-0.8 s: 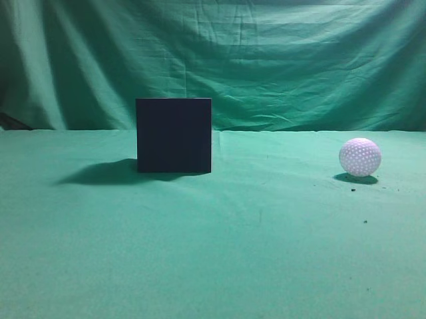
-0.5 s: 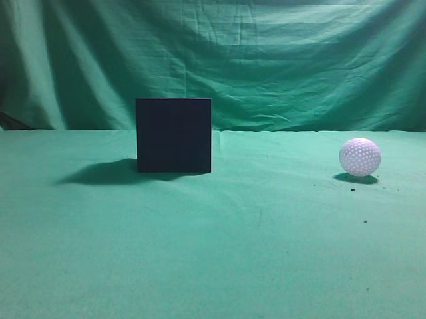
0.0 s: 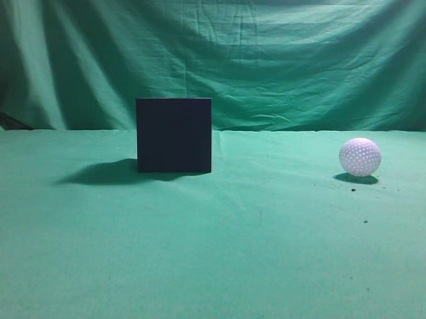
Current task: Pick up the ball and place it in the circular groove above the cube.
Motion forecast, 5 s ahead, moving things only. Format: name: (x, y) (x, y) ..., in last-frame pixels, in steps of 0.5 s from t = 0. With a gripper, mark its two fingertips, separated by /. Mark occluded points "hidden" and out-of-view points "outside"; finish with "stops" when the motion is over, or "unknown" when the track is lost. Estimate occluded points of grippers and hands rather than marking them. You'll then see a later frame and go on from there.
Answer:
white dimpled ball: (360, 158) (360, 158) (360, 158) (360, 158) (360, 158) (359, 157) (324, 98) (262, 64) (198, 77) (175, 92) (177, 98)
robot's right gripper: outside outside outside outside (340, 125)/(383, 121) (331, 163)/(371, 157) (327, 127)/(352, 125) (188, 19)/(213, 26) (156, 79)/(181, 84) (147, 79)/(184, 85) (200, 18)/(224, 19)

